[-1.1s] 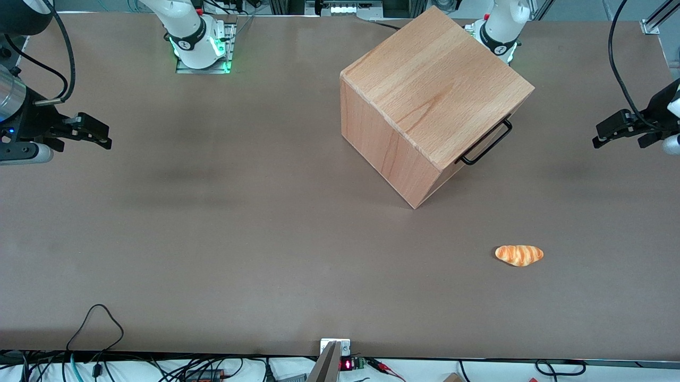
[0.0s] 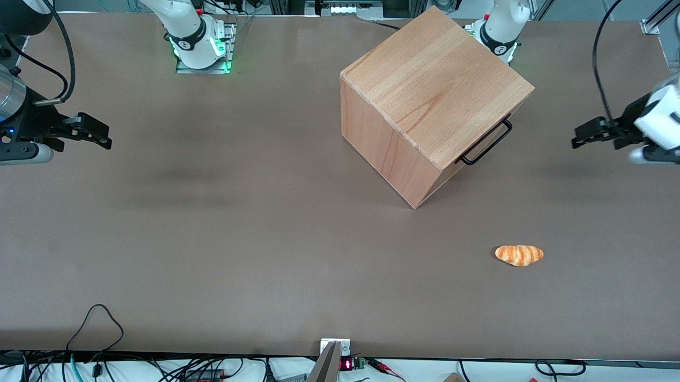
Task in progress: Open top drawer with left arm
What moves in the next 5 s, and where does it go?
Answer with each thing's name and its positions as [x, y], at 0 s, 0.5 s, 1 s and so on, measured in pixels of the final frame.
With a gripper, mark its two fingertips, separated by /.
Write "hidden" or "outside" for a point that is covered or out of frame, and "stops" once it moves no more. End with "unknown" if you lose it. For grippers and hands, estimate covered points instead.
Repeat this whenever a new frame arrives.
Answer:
wooden top drawer with black handle: [443, 116] [443, 116] [443, 116] [443, 116] [443, 116] [443, 116] [443, 116] [443, 116] [449, 121] [473, 140] [498, 161]
gripper: [574, 143]/[613, 144] [529, 145]/[565, 152] [509, 145]/[539, 160] [497, 140]/[525, 158] [497, 140]/[522, 161] [493, 141]/[516, 164] [491, 141]/[512, 166] [488, 145]/[508, 170] [490, 147]/[511, 172] [523, 174]/[551, 195] [554, 189]/[586, 207]

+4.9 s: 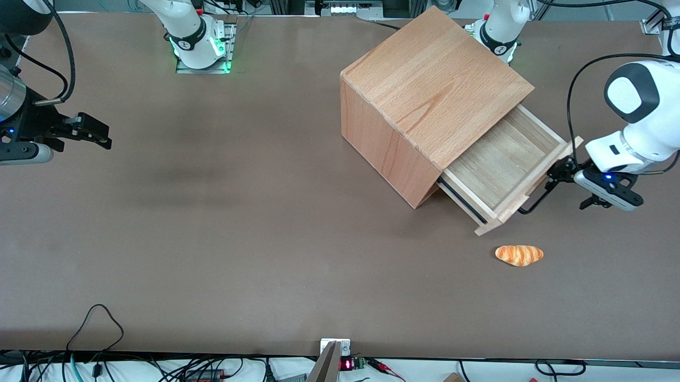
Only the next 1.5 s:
gripper: [550, 187]/[582, 205] [558, 192]/[592, 208] [569, 189]/[605, 202] [577, 170]/[614, 181]

